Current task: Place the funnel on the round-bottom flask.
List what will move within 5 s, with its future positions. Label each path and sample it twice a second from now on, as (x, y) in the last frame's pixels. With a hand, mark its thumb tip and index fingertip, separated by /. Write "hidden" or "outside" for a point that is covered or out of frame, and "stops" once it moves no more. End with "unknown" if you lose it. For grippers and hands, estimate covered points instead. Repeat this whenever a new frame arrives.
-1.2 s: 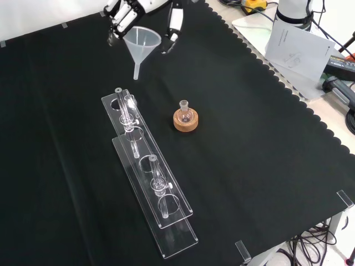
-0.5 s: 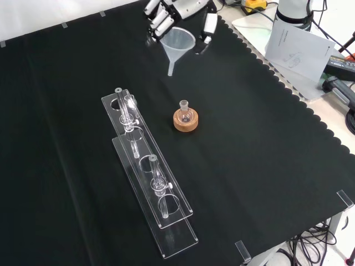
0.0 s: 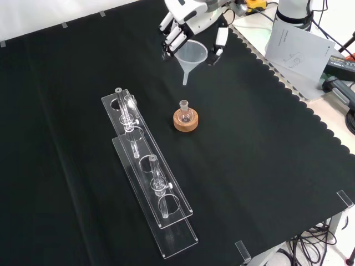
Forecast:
translucent plastic funnel: (190, 57) (191, 67) (192, 72) (194, 76) (188, 77) (184, 77) (184, 78) (184, 80) (184, 83) (186, 88) (185, 89)
white five-fingered robot hand: (210, 63)/(165, 57) (210, 73)/(167, 70) (211, 78)/(169, 76) (213, 81)/(170, 80) (207, 83)/(165, 81) (203, 83)/(161, 80) (202, 84)/(161, 82) (202, 85)/(161, 84) (203, 88)/(162, 88) (204, 93)/(163, 93) (204, 94)/(163, 94)

